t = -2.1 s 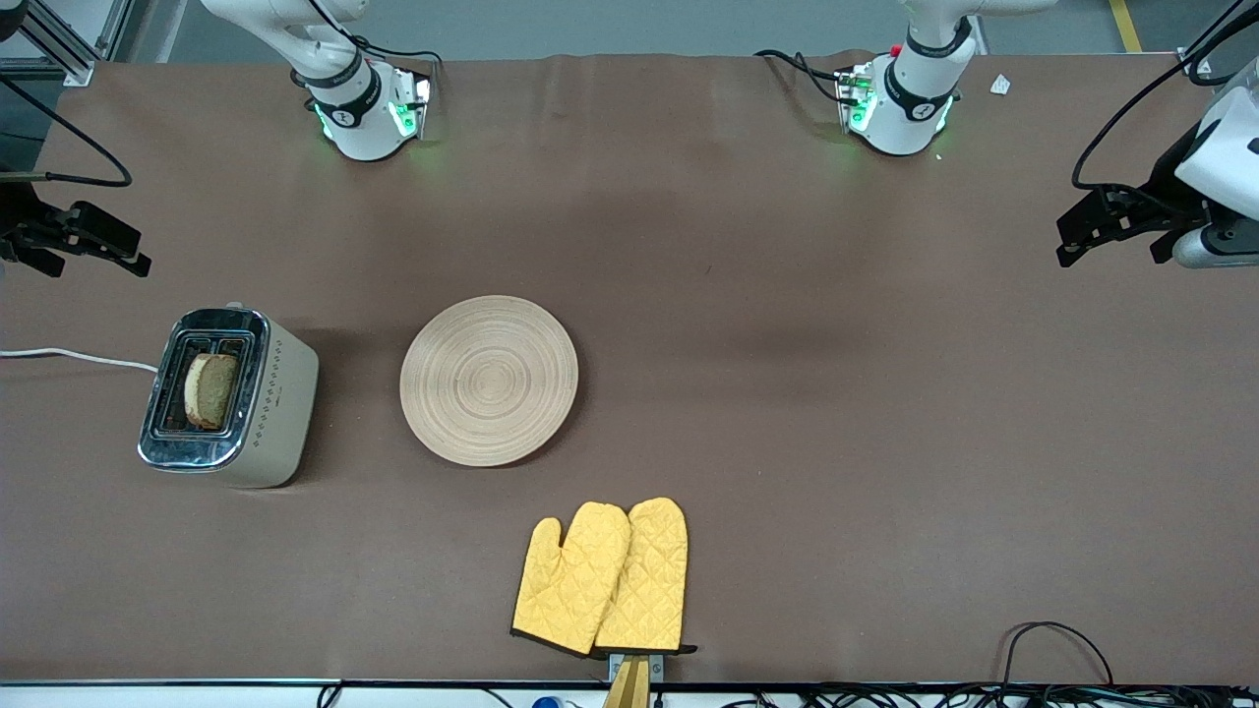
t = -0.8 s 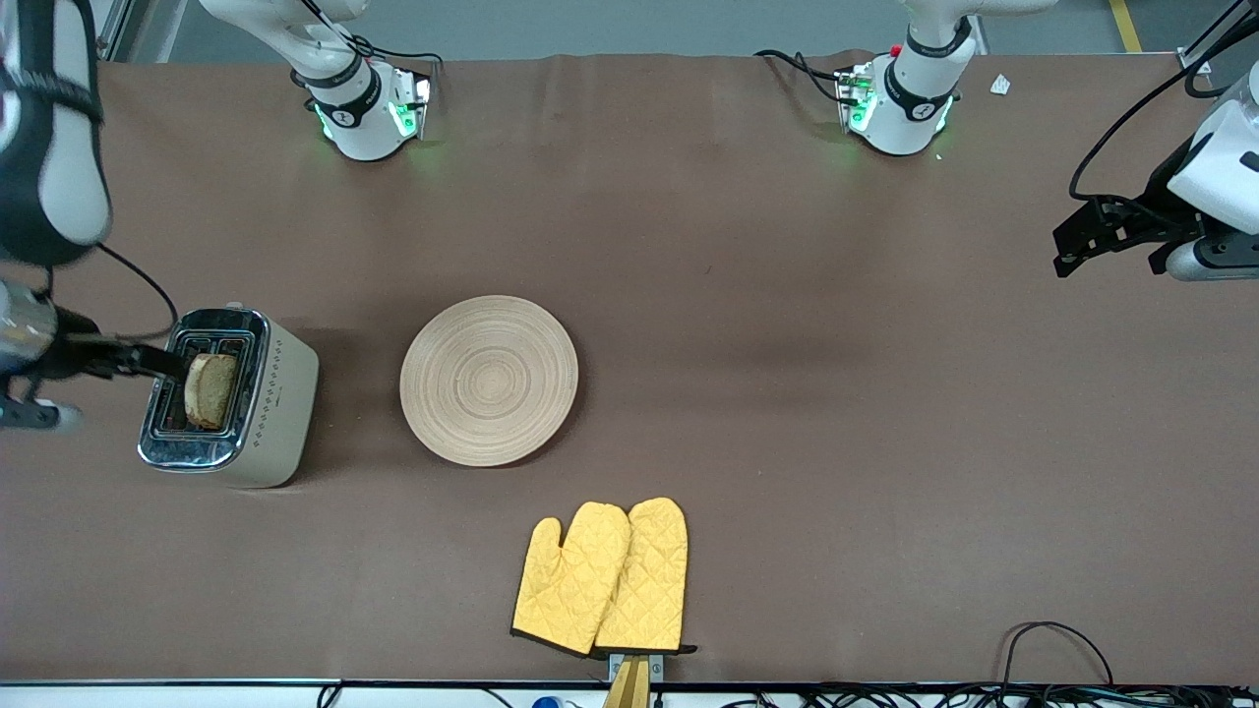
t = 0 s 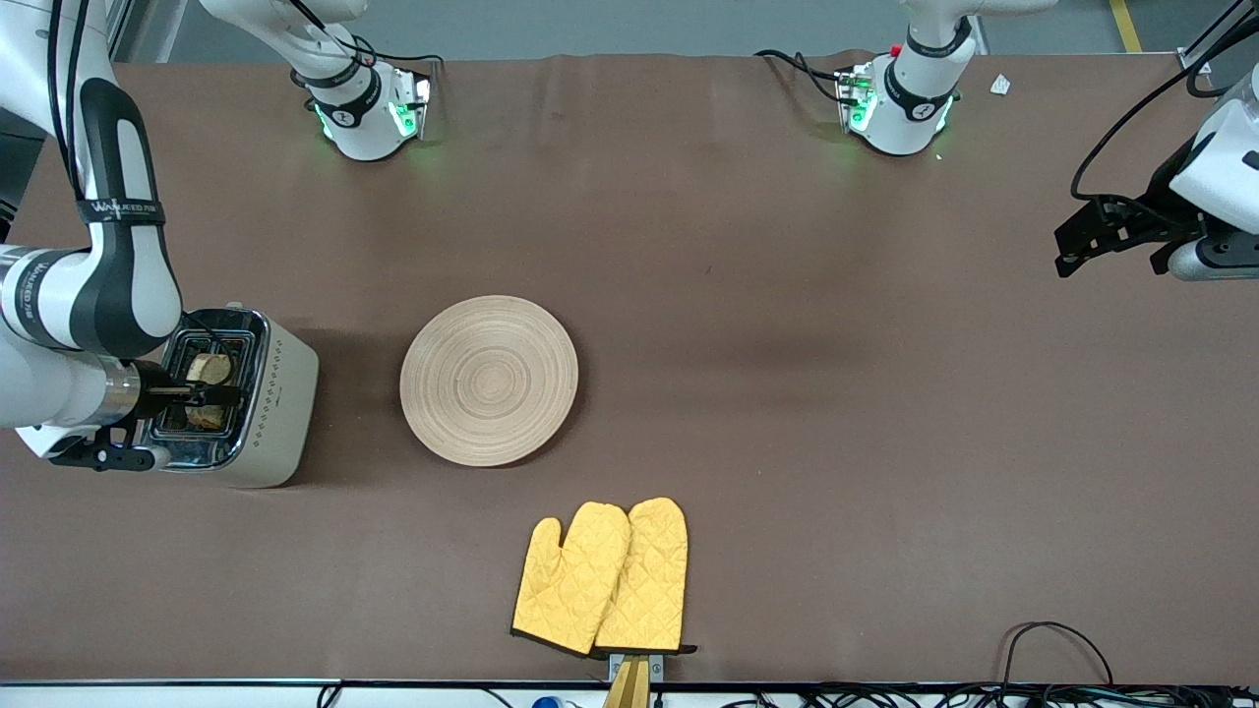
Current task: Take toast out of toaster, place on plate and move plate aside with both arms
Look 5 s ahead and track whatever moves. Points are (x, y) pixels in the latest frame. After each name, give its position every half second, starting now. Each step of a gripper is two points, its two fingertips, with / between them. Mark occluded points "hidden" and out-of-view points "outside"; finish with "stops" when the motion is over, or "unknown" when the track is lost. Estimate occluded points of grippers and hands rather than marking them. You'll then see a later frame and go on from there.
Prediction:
slice of toast: (214, 389) (212, 389) (197, 386) (308, 409) (430, 423) (476, 381) (470, 374) (462, 375) stops
robot's left gripper: (1062, 271)/(1150, 268) (1063, 271)/(1150, 268) (1063, 271)/(1150, 268) (1063, 271)/(1150, 268) (1063, 271)/(1150, 268) (1061, 271)/(1149, 269) (934, 282)/(993, 286) (753, 368)/(791, 362) (611, 385)/(647, 379) (556, 383)/(591, 379) (546, 376)/(562, 375)
robot's right gripper: (175, 391)/(234, 396) (190, 390)/(215, 390) (171, 380)/(179, 379) (286, 408)/(292, 407) (415, 420)/(420, 420) (465, 369)/(470, 369) (458, 363)/(462, 363) (407, 370)/(434, 370) (307, 367)/(351, 363) (208, 346)/(259, 341) (67, 322)/(144, 312)

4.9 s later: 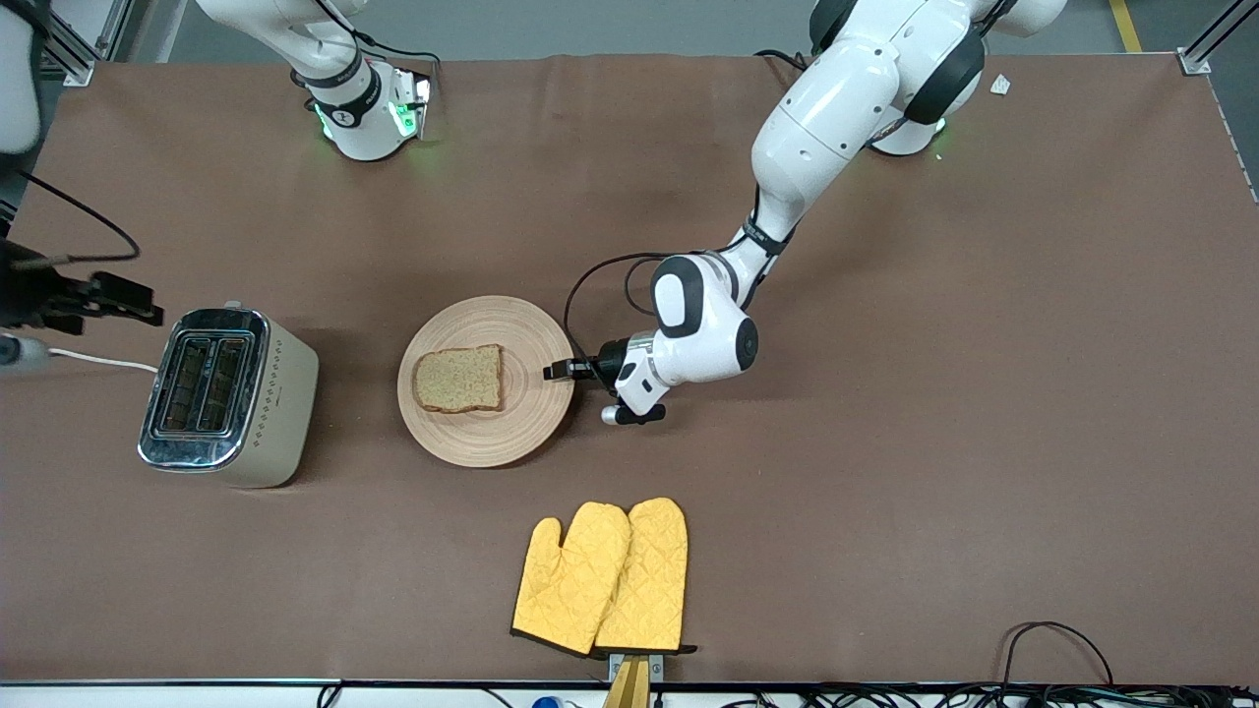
slice of toast: (458, 380) (455, 387) (481, 394) (669, 399) (844, 397) (864, 392) stops
round wooden plate: (486, 382) (483, 389) (513, 396) (704, 403) (880, 399) (898, 394) stops
robot's left gripper: (544, 375)/(563, 374) (553, 382)/(557, 383) (586, 395)/(590, 396) (794, 415)/(796, 416) (957, 410)/(958, 411) (972, 401)/(972, 402) (978, 399)/(979, 406) (1084, 398)/(1111, 418) (1057, 344)/(1120, 357) (1056, 289)/(1135, 298) (1038, 260)/(1120, 270)
robot's right gripper: (83, 326)/(157, 318) (21, 304)/(103, 293) (47, 307)/(130, 292) (57, 304)/(140, 293) (54, 301)/(136, 291) stops

